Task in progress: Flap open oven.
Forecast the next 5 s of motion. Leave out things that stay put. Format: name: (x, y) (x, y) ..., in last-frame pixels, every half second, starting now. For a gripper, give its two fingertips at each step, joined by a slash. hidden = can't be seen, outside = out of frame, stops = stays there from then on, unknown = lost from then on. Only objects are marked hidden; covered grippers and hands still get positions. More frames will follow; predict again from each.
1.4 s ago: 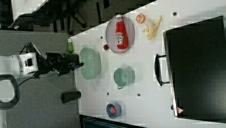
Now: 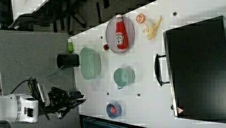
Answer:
oven door with black handle: (166, 70) (166, 70) (166, 70) (166, 70) (166, 70) (166, 70) (163, 70) (161, 69) stops
black robot gripper: (86, 100)/(84, 96) (104, 96)/(102, 93) (125, 87)/(123, 85) (147, 77)/(144, 77) (161, 72)/(157, 73) (165, 71)/(161, 72) (160, 71)/(156, 71) (154, 70)/(152, 71) (151, 70)/(149, 71) (153, 71)/(152, 71) (129, 72)/(127, 71)

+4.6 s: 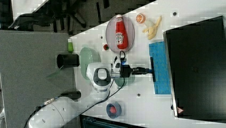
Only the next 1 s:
black robot gripper: (153, 71)/(152, 71) (125, 72)/(124, 71) (97, 72)/(95, 70)

